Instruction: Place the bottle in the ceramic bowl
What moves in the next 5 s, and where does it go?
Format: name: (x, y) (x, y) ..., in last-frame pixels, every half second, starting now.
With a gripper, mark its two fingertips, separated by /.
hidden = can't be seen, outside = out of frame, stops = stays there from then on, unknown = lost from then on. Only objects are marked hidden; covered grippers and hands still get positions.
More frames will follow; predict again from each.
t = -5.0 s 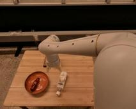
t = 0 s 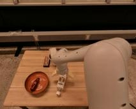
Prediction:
clear plastic bottle with white cap: (62, 82) (60, 82) (58, 82) (57, 81) (55, 81) (53, 81) (52, 80) (50, 80) (49, 79) (47, 79) (48, 79)
robot's right gripper: (54, 77)/(71, 78) (56, 79)/(69, 79) (61, 80)/(65, 80) (62, 76)/(64, 76) (59, 76)/(60, 76) (54, 74)/(55, 74) (51, 74)/(52, 74) (49, 74)/(50, 74) (47, 75)/(48, 74) (43, 75)/(52, 74) (44, 75)/(52, 74)

